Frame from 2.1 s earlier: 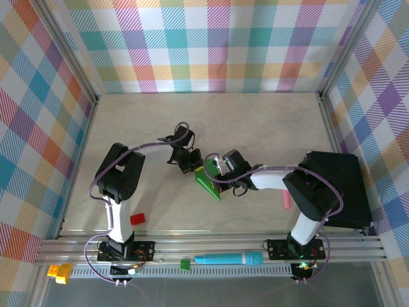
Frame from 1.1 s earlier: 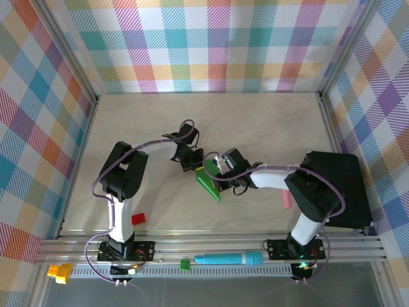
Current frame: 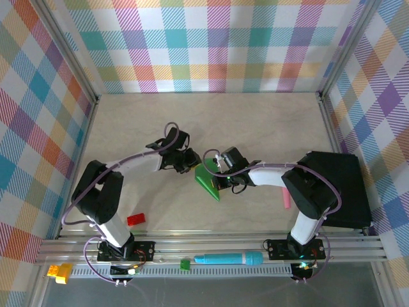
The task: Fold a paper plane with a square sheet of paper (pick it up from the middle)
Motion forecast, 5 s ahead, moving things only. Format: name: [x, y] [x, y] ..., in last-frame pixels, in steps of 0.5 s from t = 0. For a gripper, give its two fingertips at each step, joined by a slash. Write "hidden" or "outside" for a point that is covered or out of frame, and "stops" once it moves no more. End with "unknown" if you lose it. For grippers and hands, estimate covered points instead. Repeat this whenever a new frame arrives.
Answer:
robot's left gripper: [197, 165]/[200, 164] [206, 177]/[206, 176] [208, 181]/[208, 181] [206, 183]/[206, 183] [206, 184]/[206, 184] [207, 184]/[207, 184] [207, 184]/[207, 184] [207, 183]/[207, 183] [208, 183]/[208, 183] [208, 183]/[208, 183] [208, 180]/[209, 180]
robot's right gripper: [214, 184]/[214, 184] [213, 183]/[213, 183] [213, 183]/[213, 183] [213, 183]/[213, 183] [213, 183]/[213, 183] [214, 179]/[219, 178] [214, 188]/[215, 188] [211, 195]/[211, 195] stops

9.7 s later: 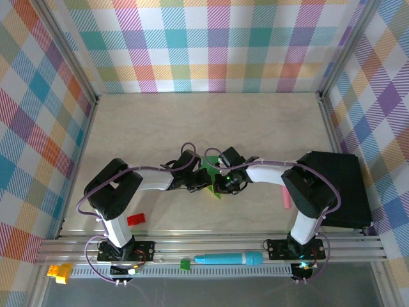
green paper sheet: [208, 174] [209, 174] [209, 173] [209, 173] [209, 173] [208, 173] [206, 171] [205, 170] stops
robot's left gripper: [210, 183]/[210, 183] [199, 173]/[200, 173] [189, 162]/[193, 159] [194, 178]/[201, 172] [201, 179]/[207, 175] [204, 179]/[208, 177] [203, 174]/[204, 174] [199, 173]/[199, 173] stops
robot's right gripper: [216, 194]/[216, 194] [216, 193]/[216, 193] [213, 181]/[216, 181] [213, 184]/[218, 185] [216, 182]/[219, 183] [217, 181]/[219, 182] [217, 182]/[220, 182] [219, 172]/[230, 170] [212, 185]/[219, 180] [206, 184]/[212, 179] [206, 183]/[212, 177]

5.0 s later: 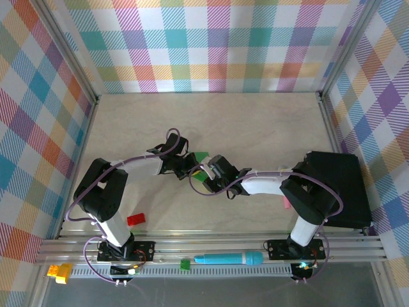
robot's left gripper: [200, 170]/[200, 170] [200, 170]/[200, 170] [197, 171]/[201, 168] [186, 166]/[192, 161] [185, 175]/[192, 169] [193, 177]/[198, 173] [195, 178]/[201, 173] [195, 179]/[202, 174] [196, 179]/[203, 174] [196, 179]/[203, 173] [194, 173]/[202, 168]
robot's right gripper: [206, 183]/[212, 177] [207, 183]/[211, 178] [208, 184]/[211, 182] [206, 186]/[208, 184] stops

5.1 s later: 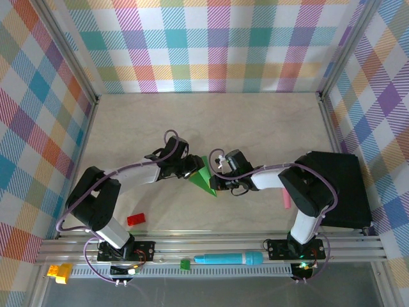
robot's left gripper: [197, 170]/[203, 166] [205, 173]/[206, 173] stops
robot's right gripper: [209, 185]/[210, 185] [209, 185]/[210, 185] [208, 184]/[211, 184] [213, 190]/[215, 191] [215, 192]/[216, 192] [214, 191]/[216, 192] [217, 194]/[219, 194] [216, 191]/[222, 191] [211, 180]/[218, 181] [213, 182]/[217, 183] [214, 183]/[217, 184]

